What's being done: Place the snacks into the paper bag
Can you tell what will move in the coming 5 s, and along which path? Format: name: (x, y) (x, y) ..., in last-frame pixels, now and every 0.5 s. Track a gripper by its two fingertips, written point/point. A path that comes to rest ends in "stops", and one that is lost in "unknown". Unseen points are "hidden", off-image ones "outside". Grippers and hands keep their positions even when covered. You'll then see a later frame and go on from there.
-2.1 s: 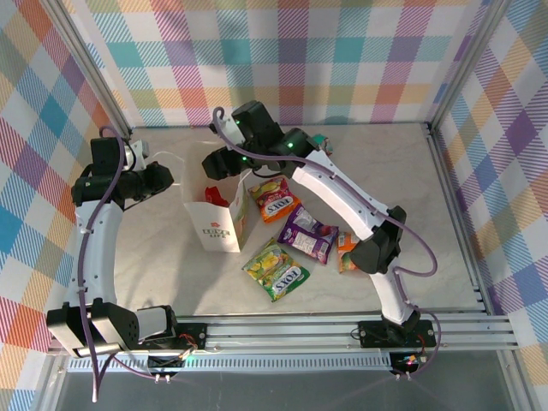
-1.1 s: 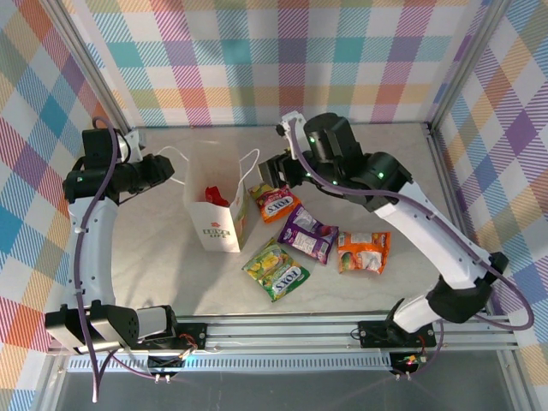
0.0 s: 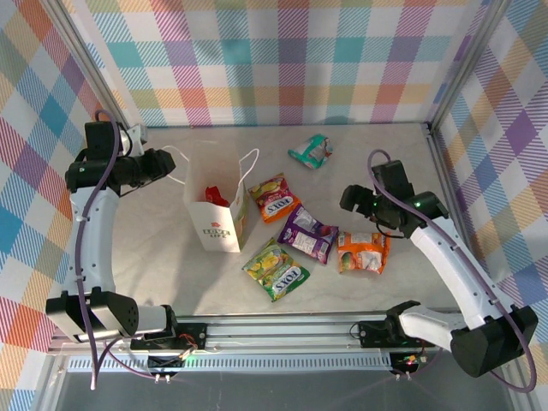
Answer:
orange snack packet with white label: (363, 253) (363, 253) (363, 253) (363, 253) (362, 253) (360, 253) (362, 252) (367, 250) (372, 242) (370, 226) (364, 206)
robot's right gripper: (348, 200)/(377, 212) (368, 221)/(394, 239) (375, 229)/(399, 250) (366, 237)/(390, 259) (360, 240)/(381, 259) (357, 243)/(375, 260) (359, 244)/(374, 257) (370, 246)/(376, 251) (376, 235)/(381, 239) (375, 228)/(380, 232) (368, 205)/(373, 209)

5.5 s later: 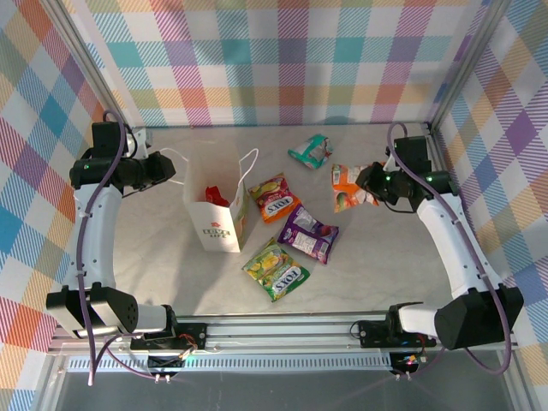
orange snack packet with white label: (357, 186) (344, 163) (327, 145) (299, 137) (264, 135) (230, 140) (214, 140) (209, 153) (210, 166) (210, 178) (208, 190)
robot's right gripper: (359, 182)/(364, 185) (347, 157)/(353, 160) (329, 141)/(335, 143) (304, 132)/(311, 133) (271, 132)/(277, 131) (236, 140)/(242, 138) (220, 142)/(226, 139) (213, 158)/(218, 154) (213, 166)/(220, 161) (209, 173)/(217, 167) (212, 176)/(221, 168)

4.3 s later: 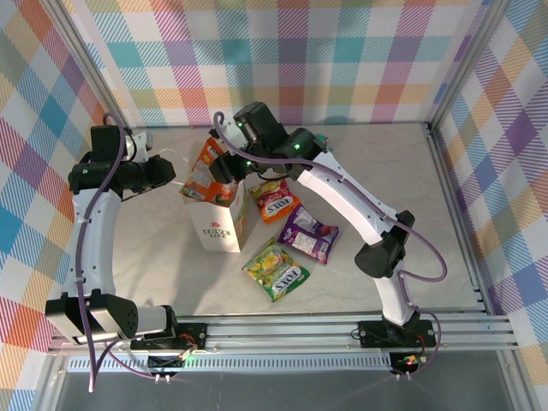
orange snack packet with white label: (211, 174) (209, 185) (208, 197) stops
robot's right gripper: (212, 173)/(218, 168) (210, 174)/(220, 167) (220, 176)/(230, 168) (242, 172)/(253, 163) (279, 181)/(292, 174) (305, 191)/(319, 188) (319, 209)/(336, 209) (322, 217)/(344, 221) (320, 226)/(344, 233) (317, 232)/(342, 240) (313, 231)/(336, 240)

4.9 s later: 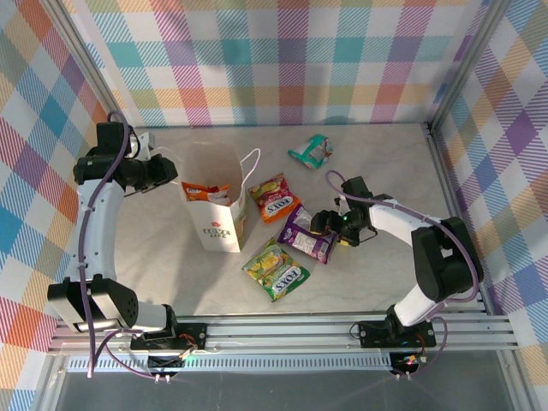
purple snack packet: (308, 234) (308, 234) (306, 234) (307, 234) (310, 233) (312, 232) (318, 228) (322, 221) (324, 209) (324, 188) (319, 167)
robot's right gripper: (314, 231)/(337, 240) (311, 233)/(333, 242) (306, 236)/(328, 243) (310, 237)/(325, 242) (317, 236)/(326, 238) (323, 235)/(327, 235) (330, 230)/(332, 230) (333, 220)/(334, 221) (337, 209)/(339, 210) (341, 191)/(343, 191) (336, 165)/(337, 165)

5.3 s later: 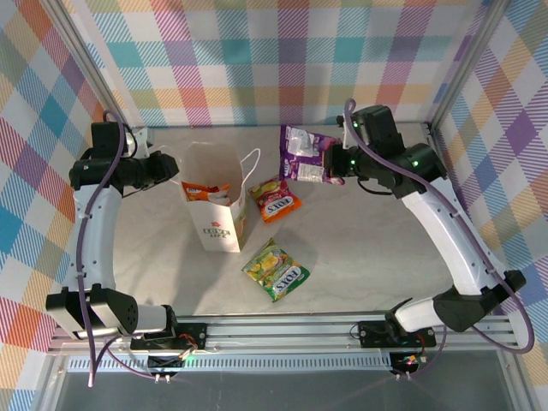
purple snack packet: (311, 156) (285, 141) (257, 133) (233, 132) (215, 128) (208, 133) (202, 137) (205, 143) (205, 147) (211, 175) (221, 186)
robot's right gripper: (326, 158)/(328, 158) (305, 144)/(307, 143) (279, 129)/(281, 128) (259, 129)/(260, 128) (237, 127)/(238, 127) (226, 131)/(227, 131) (221, 136)/(222, 136) (220, 142)/(221, 142) (220, 146)/(221, 146) (218, 152)/(227, 150) (220, 153)/(233, 150)

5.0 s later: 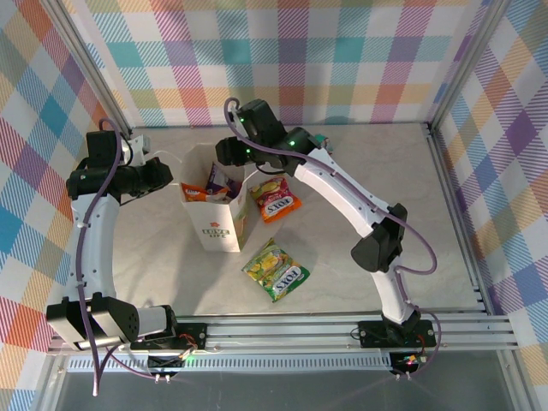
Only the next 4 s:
robot's right gripper: (220, 153)/(233, 150) (227, 140)/(241, 137) (254, 155)/(271, 150) (277, 168)/(296, 163) (298, 187)/(317, 184) (310, 195)/(328, 195) (311, 201)/(333, 203) (302, 201)/(327, 204) (293, 202)/(317, 205)

